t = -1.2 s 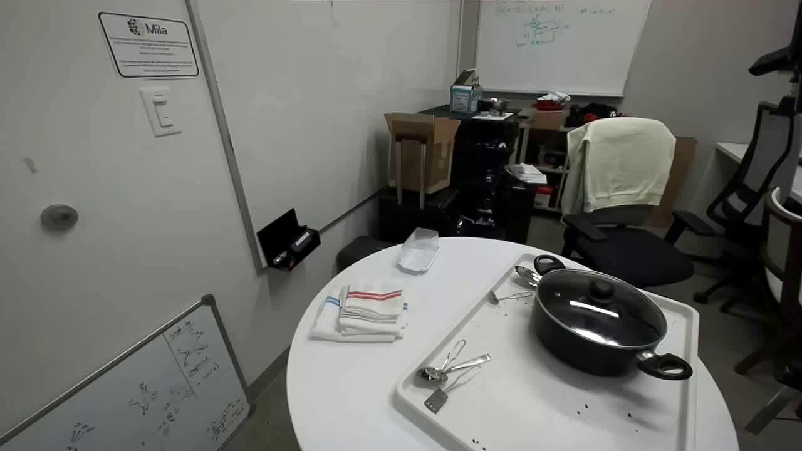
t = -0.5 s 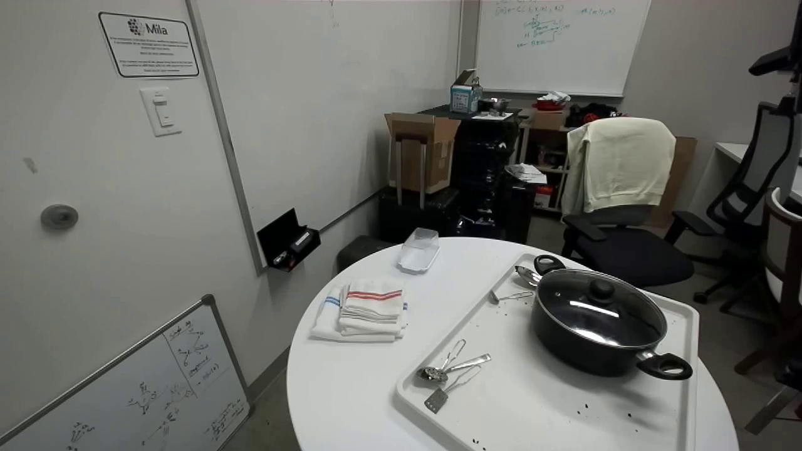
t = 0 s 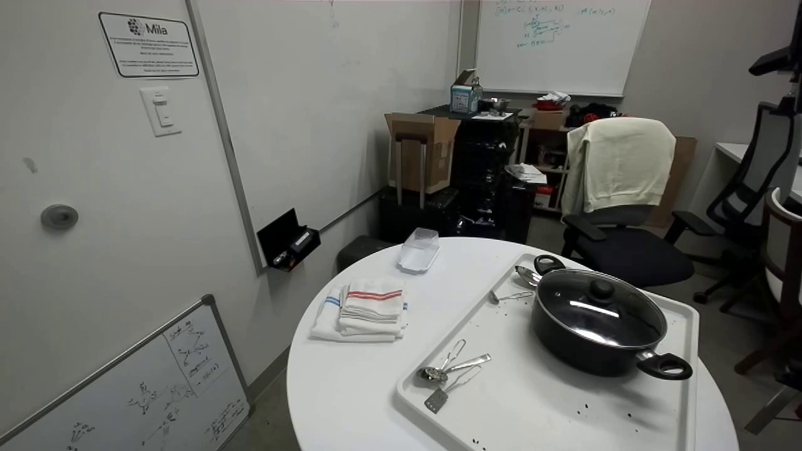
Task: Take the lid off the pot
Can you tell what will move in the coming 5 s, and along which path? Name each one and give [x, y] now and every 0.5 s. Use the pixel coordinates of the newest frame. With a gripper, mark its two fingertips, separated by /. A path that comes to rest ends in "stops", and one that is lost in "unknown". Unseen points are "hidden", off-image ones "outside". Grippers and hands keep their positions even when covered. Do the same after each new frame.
gripper: outside [800, 114]/outside [702, 176]/[709, 202] [643, 222]/[624, 242] [628, 250]/[597, 263] [625, 268]/[591, 279] [629, 279]/[593, 289] [625, 281]/[589, 291] [610, 287]/[591, 292] [610, 286]/[591, 291] [605, 276]/[586, 282]

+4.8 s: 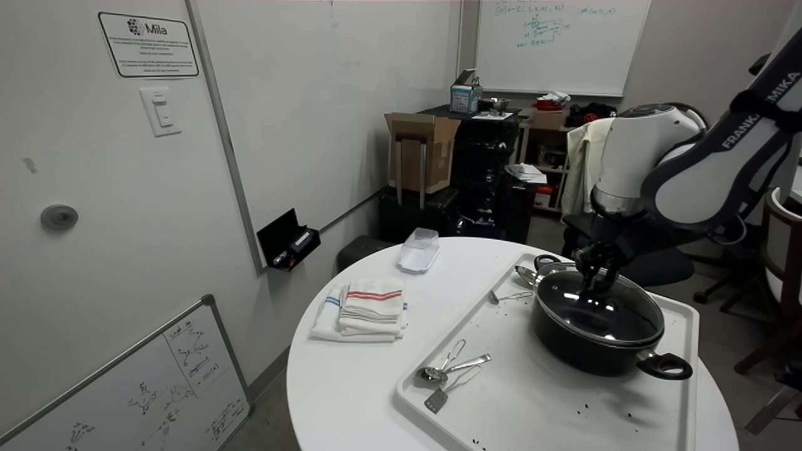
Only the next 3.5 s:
glass pot lid with black knob: [599, 301] [591, 298] [582, 321] [574, 358] [567, 386] [559, 403] [552, 411] [547, 415]
gripper: [607, 281]/[588, 286] [601, 276]/[583, 282] [588, 295]/[572, 304] [579, 325]/[564, 339] [569, 351]/[556, 370] [563, 371]/[551, 391] [552, 377]/[540, 396] [549, 385]/[538, 404]

